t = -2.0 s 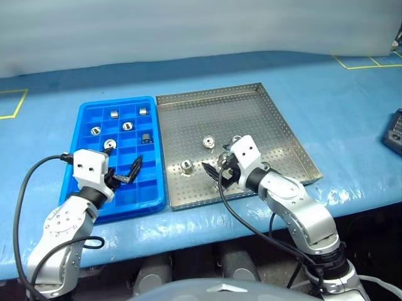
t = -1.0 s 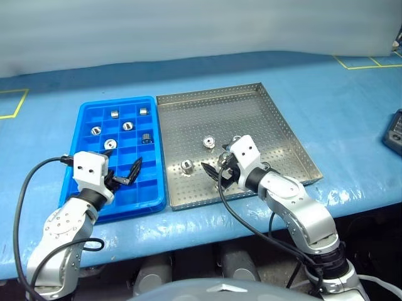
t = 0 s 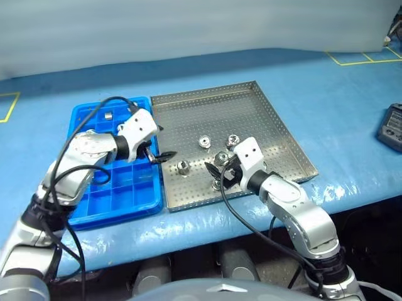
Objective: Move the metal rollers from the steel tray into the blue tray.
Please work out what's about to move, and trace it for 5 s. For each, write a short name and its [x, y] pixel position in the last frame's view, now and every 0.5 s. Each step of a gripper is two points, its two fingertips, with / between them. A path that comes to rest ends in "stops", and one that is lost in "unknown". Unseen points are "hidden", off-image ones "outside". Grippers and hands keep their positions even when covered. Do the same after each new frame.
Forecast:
metal roller: [183, 167] [179, 167] [177, 168] [163, 158] [128, 132] [89, 154] hidden [85, 166] [68, 179] [72, 176] [80, 170]
metal roller: [204, 142] [200, 142] [198, 142] [199, 142] [207, 142] [213, 142] [212, 142] [203, 142] [190, 142] [193, 142] [201, 140]
metal roller: [217, 184] [213, 183] [212, 182] [211, 182] hidden hidden hidden [217, 182] [206, 180] [208, 181] [214, 182]
metal roller: [221, 158] [217, 157] [215, 157] [214, 157] hidden [230, 159] hidden [220, 157] [207, 156] [209, 156] [216, 157]
metal roller: [232, 141] [228, 140] [225, 139] [227, 140] [235, 141] [241, 142] [240, 142] [231, 140] [215, 137] [219, 138] [227, 139]
metal roller: [259, 166] hidden [253, 163] [255, 164] [261, 167] [267, 169] [266, 169] [258, 165] [243, 159] [246, 161] [253, 163]
left gripper: [163, 129]/[177, 152] [171, 147]/[179, 169] [178, 156]/[181, 174] [163, 152]/[168, 163] [123, 128]/[134, 133] [84, 152]/[97, 154] [91, 135]/[121, 135] [181, 126]/[199, 141] [188, 135]/[203, 146] [189, 134]/[202, 142] [190, 130]/[204, 140]
right gripper: [205, 162]/[227, 148] [202, 163]/[226, 150] [198, 165]/[223, 152] [195, 166]/[218, 152] [185, 168]/[205, 150] [170, 178]/[187, 154] [175, 176]/[193, 154] [195, 181]/[214, 161] [197, 180]/[218, 162] [193, 180]/[214, 161] [189, 180]/[209, 160]

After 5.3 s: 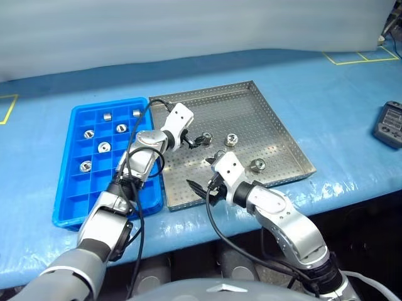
metal roller: [85, 166] [72, 176] [68, 178] hidden hidden hidden [89, 164] [77, 172] [61, 184] [57, 187] [78, 173]
metal roller: [206, 139] [194, 139] [183, 136] [142, 125] [105, 145] [102, 170] hidden [87, 194] [80, 201] [77, 204] [94, 191]
metal roller: [217, 183] [208, 181] [206, 180] [210, 181] hidden hidden [220, 183] [212, 181] [201, 179] [197, 180] [144, 172]
metal roller: [220, 157] [209, 156] [206, 155] [211, 156] hidden hidden [222, 157] [213, 156] [201, 155] [198, 155] [214, 157]
metal roller: [231, 140] [219, 138] [216, 137] [221, 138] [232, 140] [237, 142] [236, 141] [223, 139] [209, 137] [206, 137] [224, 140]
metal roller: [258, 165] [246, 161] [243, 159] [248, 161] [258, 165] [263, 167] [262, 167] [250, 162] [237, 158] [234, 157] [250, 163]
left gripper: [191, 129]/[205, 139] [190, 131]/[202, 139] [182, 130]/[194, 134] [139, 117]/[152, 118] [101, 134]/[116, 132] [96, 152]/[114, 150] [123, 138]/[149, 143] [172, 145]/[193, 162] [196, 163]/[208, 186] [197, 170]/[204, 188] [142, 166]/[153, 174]
right gripper: [187, 180]/[205, 159] [189, 178]/[210, 158] [189, 176]/[210, 157] [186, 176]/[207, 156] [182, 178]/[201, 157] [180, 179]/[198, 158] [189, 177]/[208, 157] [211, 183]/[232, 165] [221, 185]/[244, 169] [217, 180]/[240, 165] [194, 181]/[212, 160]

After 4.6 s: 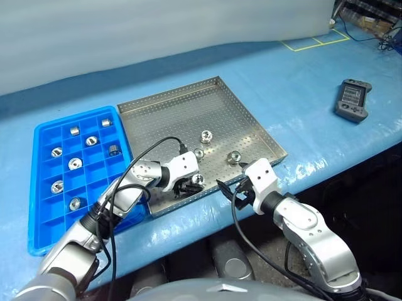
metal roller: [57, 187] [83, 169] [102, 156] [105, 154] [95, 160] [82, 168] [72, 175] [72, 174] [86, 165] [91, 163] [90, 163]
metal roller: [77, 204] [98, 188] [115, 175] [117, 173] hidden [97, 186] [89, 193] [89, 192] hidden hidden hidden
metal roller: [197, 180] [131, 170] [88, 179] [96, 191] hidden [75, 210] [66, 219] [67, 219] hidden [82, 204] [81, 205]
metal roller: [198, 155] [217, 157] [233, 160] [235, 161] [228, 159] [217, 156] [209, 156] [199, 147] [144, 137] [129, 147] hidden
metal roller: [206, 137] [228, 140] [246, 144] [249, 145] [240, 142] [228, 139] [219, 138] [220, 138] [232, 140] [236, 141] [235, 141]
metal roller: [234, 157] [254, 165] [271, 171] [274, 172] [266, 169] [255, 164] hidden hidden [261, 167] stops
left gripper: [197, 172]/[203, 187] [128, 164]/[140, 171] [82, 175]/[98, 176] [82, 169]/[112, 169] [142, 133]/[169, 143] [192, 130]/[211, 145] [207, 146]/[220, 157] [196, 140]/[205, 151] [140, 133]/[152, 138] [123, 145]/[136, 147] [142, 132]/[164, 137]
right gripper: [216, 179]/[239, 164] [188, 182]/[205, 159] [166, 187]/[178, 159] [167, 190]/[179, 162] [190, 181]/[207, 158] [207, 180]/[227, 161] [208, 177]/[229, 159] [201, 175]/[221, 157] [181, 176]/[199, 154] [175, 178]/[192, 154] [181, 179]/[199, 156]

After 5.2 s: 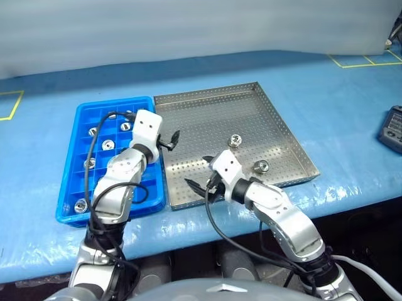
metal roller: [89, 164] [73, 174] [75, 173] [82, 169] [87, 165] [100, 158] [101, 157] [103, 156] [92, 162] [83, 168] [82, 168]
metal roller: hidden [90, 192] [91, 191] [97, 187] [102, 183] [112, 177] [114, 176] [115, 175] [106, 181] [98, 186] [98, 186]
metal roller: [81, 206] [68, 219] [69, 218] [75, 212] [79, 208] [89, 199] [91, 198] [93, 196] [84, 204] [76, 211] [76, 212]
metal roller: hidden [114, 164] [115, 165] [122, 161] [126, 157] [136, 152] [137, 151] [139, 150] [130, 154] [122, 158] [122, 159]
metal roller: [235, 141] [220, 139] [219, 142] [221, 139] [183, 124] [154, 141] [150, 163] [155, 167] [146, 170] [139, 172] [139, 172]
metal roller: [261, 166] hidden [249, 161] [255, 164] [260, 166] [270, 171] [271, 172] [273, 173] hidden hidden [243, 159]
left gripper: [153, 124]/[179, 130] [187, 129]/[210, 139] [195, 155]/[214, 178] [207, 164]/[227, 189] [169, 138]/[197, 153] [149, 149]/[179, 163] [146, 167]/[176, 184] [151, 172]/[180, 190] [181, 168]/[206, 190] [196, 167]/[219, 191] [187, 165]/[211, 185]
right gripper: [184, 179]/[202, 157] [211, 144]/[233, 137] [211, 142]/[229, 137] [215, 142]/[227, 135] [178, 128]/[189, 120] [150, 145]/[159, 136] [145, 167]/[155, 158] [154, 165]/[167, 154] [205, 154]/[223, 144] [236, 158]/[254, 152] [235, 160]/[249, 154]

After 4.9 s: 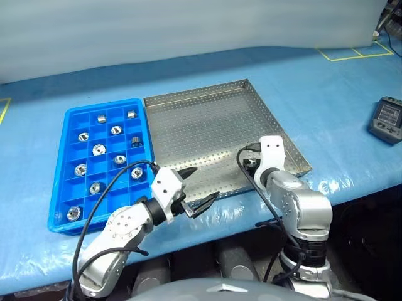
metal roller: [80, 169] [90, 163] [108, 153] [113, 151] [116, 149] hidden [87, 165] [88, 164] stops
metal roller: [96, 187] [105, 181] [120, 172] [125, 170] [128, 169] hidden [102, 184] hidden hidden hidden hidden
metal roller: [74, 213] [82, 205] [97, 192] [102, 189] [101, 190] [87, 201] [81, 206] [82, 206] stops
metal roller: [120, 159] [129, 156] [145, 149] [150, 148] [149, 148] [133, 154] [126, 157] stops
metal roller: [137, 173] [146, 169] [161, 166] hidden hidden [152, 169] [145, 171] stops
metal roller: [252, 164] [205, 139] [165, 165] [157, 179] hidden hidden hidden hidden hidden hidden hidden
left gripper: [197, 168]/[220, 192] [146, 150]/[176, 159] [98, 168]/[135, 169] [104, 172]/[141, 174] [114, 165]/[150, 170] [128, 142]/[159, 151] [128, 145]/[158, 152] [127, 147]/[157, 154] [125, 149]/[155, 156] [125, 151]/[155, 158] [126, 153]/[155, 161]
right gripper: [244, 164]/[259, 160] [197, 142]/[209, 132] [158, 169]/[170, 160] [151, 183]/[164, 173] [155, 182]/[172, 166] [187, 148]/[209, 135] [195, 164]/[217, 146] [192, 165]/[213, 146] [189, 166]/[209, 147] stops

